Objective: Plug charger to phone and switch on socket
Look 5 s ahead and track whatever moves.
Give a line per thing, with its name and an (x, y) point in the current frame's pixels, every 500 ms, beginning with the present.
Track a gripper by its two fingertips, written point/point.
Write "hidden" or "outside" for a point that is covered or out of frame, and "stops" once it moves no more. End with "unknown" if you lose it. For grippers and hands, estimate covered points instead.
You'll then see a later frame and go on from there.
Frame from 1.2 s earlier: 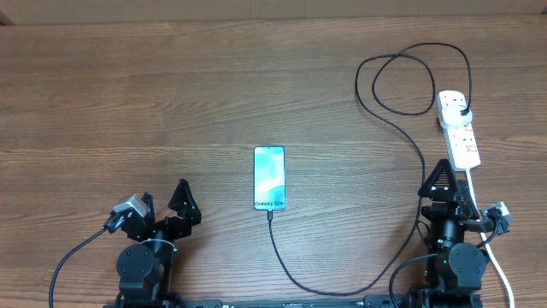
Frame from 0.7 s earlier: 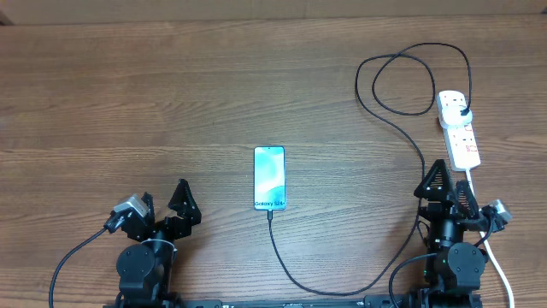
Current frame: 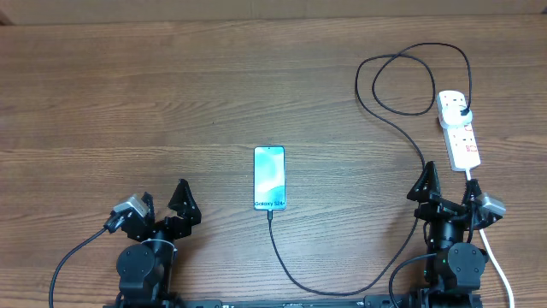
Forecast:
robot's left gripper: (149, 196)/(183, 182) (149, 196)/(183, 182) (149, 196)/(183, 182) (146, 193)/(180, 179) (130, 172)/(173, 167) (138, 176)/(181, 171) (146, 182)/(192, 181) stops

